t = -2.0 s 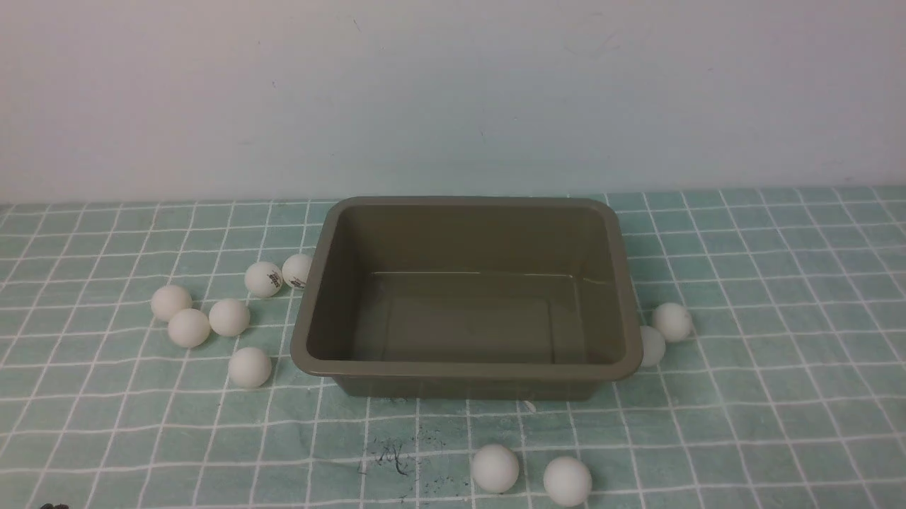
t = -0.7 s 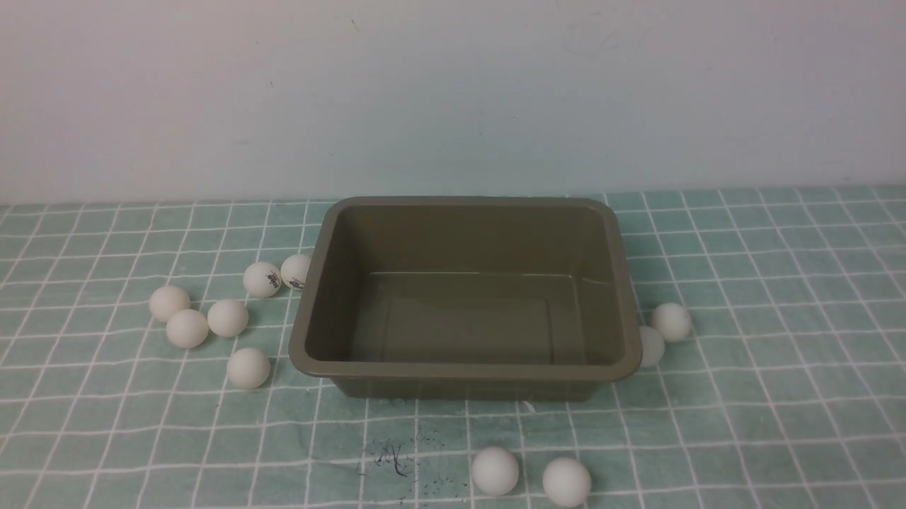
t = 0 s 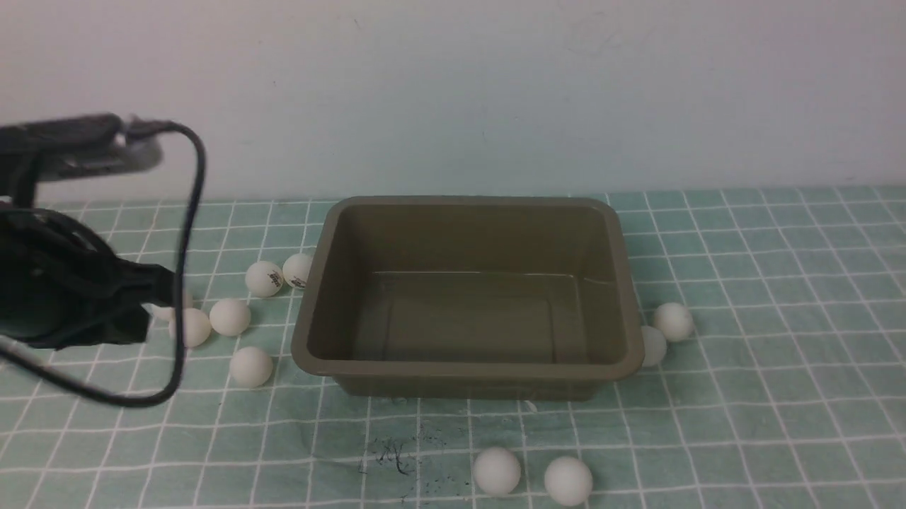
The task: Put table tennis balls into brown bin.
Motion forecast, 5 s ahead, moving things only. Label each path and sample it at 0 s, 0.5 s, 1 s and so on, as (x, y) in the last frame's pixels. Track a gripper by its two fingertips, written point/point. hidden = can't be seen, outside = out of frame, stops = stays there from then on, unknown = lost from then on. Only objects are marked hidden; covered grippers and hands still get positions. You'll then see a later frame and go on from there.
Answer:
white table tennis ball: (251, 368) (251, 368) (253, 369) (240, 307) (334, 298) (463, 362) (564, 362) (573, 355) (573, 351) (546, 338) (525, 325)
white table tennis ball: (672, 322) (672, 322) (672, 322) (672, 322) (678, 320) (670, 300) (581, 248) (505, 322) (462, 328) (439, 332) (448, 337)
white table tennis ball: (190, 328) hidden hidden (188, 328) (188, 328) (188, 328) (187, 329) (181, 334) (256, 246) (392, 335) (404, 333)
white table tennis ball: (170, 304) hidden hidden (170, 304) (170, 304) (170, 304) (170, 304) hidden (168, 304) (168, 304) (166, 277)
white table tennis ball: (229, 317) hidden hidden (229, 317) (229, 317) (229, 317) (234, 313) (258, 297) (272, 303) stops
white table tennis ball: (646, 346) (646, 346) (646, 346) (646, 346) (646, 346) (646, 346) (646, 346) (646, 346) (646, 346) (651, 346) (617, 321)
robot's left gripper: (130, 320)/(130, 320) (244, 376)/(245, 376) (235, 344)/(282, 349) (194, 330)/(233, 332) (330, 294)/(368, 298) (163, 227)/(167, 227) (148, 315)/(192, 312) (171, 340)/(203, 336) (245, 251)/(279, 250) (303, 266)/(353, 270) (116, 254)/(128, 255)
robot's right gripper: outside (874, 304)/(874, 304) (844, 340)/(844, 340) (769, 311)/(784, 310) (672, 303)/(719, 307) (671, 306)/(704, 311) (551, 236)/(590, 232) (623, 223)/(655, 215) (683, 334)/(720, 327) (630, 352)/(665, 349) (602, 232)/(637, 229)

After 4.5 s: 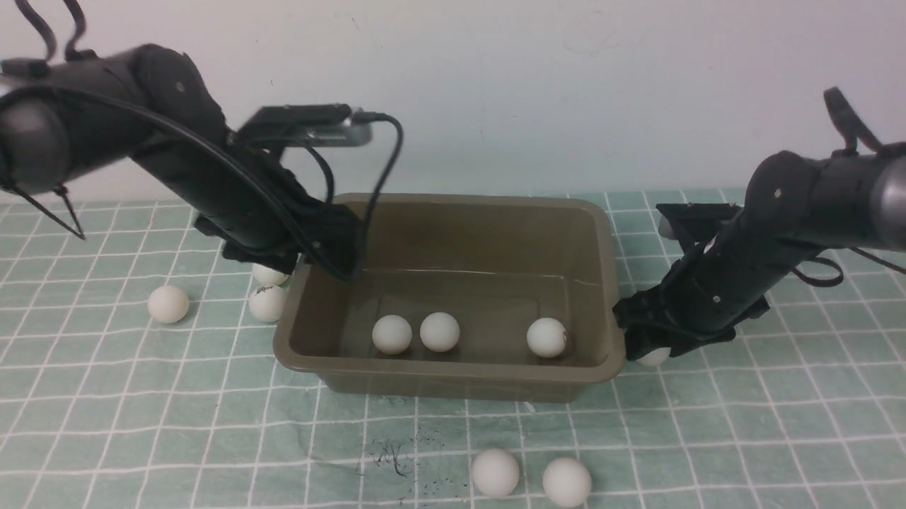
white table tennis ball: (546, 338) (525, 325) (504, 312) (483, 301) (464, 300) (444, 299) (446, 303) (451, 304) stops
white table tennis ball: (439, 332) (448, 337) (457, 342) (461, 345) (442, 339) (424, 333) (427, 332) (430, 330) (456, 344) (489, 344) (507, 324)
white table tennis ball: (392, 335) (404, 333) (416, 331) (423, 328) (406, 323) (390, 318) (393, 317) (393, 320) (392, 335) (413, 345) (444, 344)
white table tennis ball: (168, 304) (166, 277) (164, 249) (192, 238) (338, 288) (485, 338) (460, 364) (389, 367) (353, 365) stops
white table tennis ball: (269, 303) (269, 303) (269, 303) (269, 303) (268, 303) (266, 303) (253, 267) (333, 279) (371, 278) (368, 269) (368, 267)
white table tennis ball: (651, 346) (617, 321) (582, 296) (555, 276) hidden hidden (555, 276) stops
white table tennis ball: (568, 481) (568, 481) (568, 481) (565, 462) (554, 366) (542, 271) (520, 271) (487, 279) (478, 280) (495, 280) (505, 280)
robot's left gripper: (303, 266)/(353, 270) (116, 254)/(128, 255) (150, 307)/(195, 307) (197, 206)/(231, 207) (316, 238)/(363, 245) (248, 260)/(265, 261) (249, 297)/(278, 298) (327, 171)/(357, 178) (244, 193)/(253, 195) (228, 257)/(260, 259) (246, 273)/(272, 274)
robot's right gripper: (630, 352)/(665, 349) (602, 232)/(637, 229) (636, 197)/(673, 187) (589, 454)/(616, 440) (566, 501)/(598, 479) (546, 302)/(581, 280) (573, 250)/(630, 227) (706, 300)/(707, 300) outside outside outside

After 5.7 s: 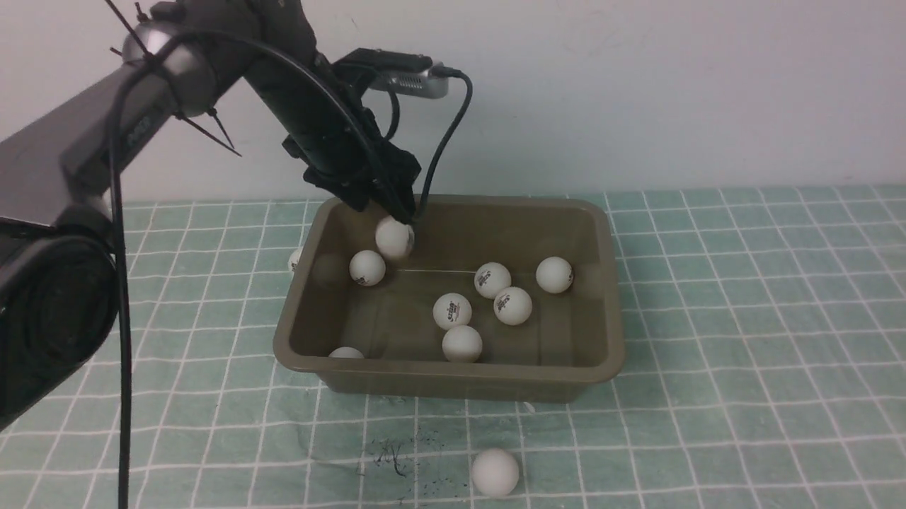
white table tennis ball: (452, 312) (452, 312) (454, 312) (457, 312) (461, 311) (457, 308) (448, 304) (442, 303) (442, 295) (447, 290) (449, 298)
white table tennis ball: (512, 305) (514, 317) (519, 330) (521, 332) (518, 327) hidden hidden hidden (524, 307) stops
white table tennis ball: (462, 345) (456, 344) (457, 344) (458, 344) (465, 344) hidden hidden (470, 324) stops
white table tennis ball: (347, 365) (347, 365) (366, 361) (405, 359) (423, 359) (417, 347) (409, 336) (402, 342) stops
white table tennis ball: (368, 267) (377, 267) (382, 266) (383, 264) (381, 264) hidden hidden (385, 250) stops
white table tennis ball: (395, 238) (476, 270) (486, 276) (488, 279) (487, 282) hidden hidden hidden (491, 266) stops
white table tennis ball: (309, 263) (309, 263) (298, 257) (364, 205) (441, 247) hidden hidden hidden (452, 261) (448, 260) (443, 261)
white table tennis ball: (491, 280) (518, 279) (523, 281) (526, 284) (528, 284) (529, 274) (528, 263) hidden (527, 267) stops
white table tennis ball: (495, 472) (495, 472) (495, 472) (495, 472) (495, 472) (495, 472) (499, 448) (496, 340) (419, 301) (412, 293) (412, 286)
brown plastic bin: (453, 298) (453, 298) (459, 299) (462, 300) (462, 300) (464, 291) (466, 283) stops
robot's left gripper: (371, 201)/(406, 211) (260, 202)/(261, 202) (280, 267)/(320, 269) (313, 149)/(344, 149) (423, 217)/(457, 223) (485, 398)/(501, 407) (464, 462)/(511, 492) (500, 284)/(537, 304) (397, 245)/(445, 260) (195, 91)/(195, 91) outside

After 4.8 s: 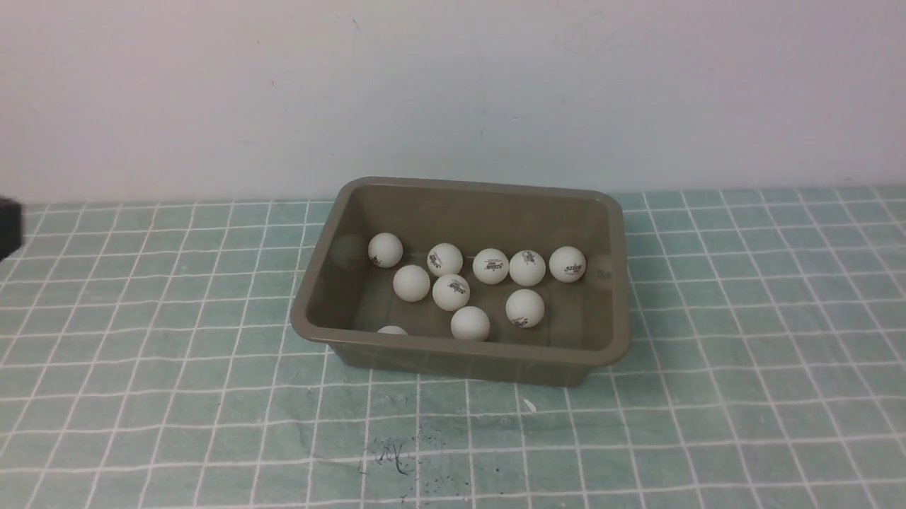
white table tennis ball: (392, 344) (401, 341) (413, 341) stops
white table tennis ball: (411, 283) (413, 291) (409, 303) stops
robot's left gripper: (14, 208)/(14, 208) outside outside outside stops

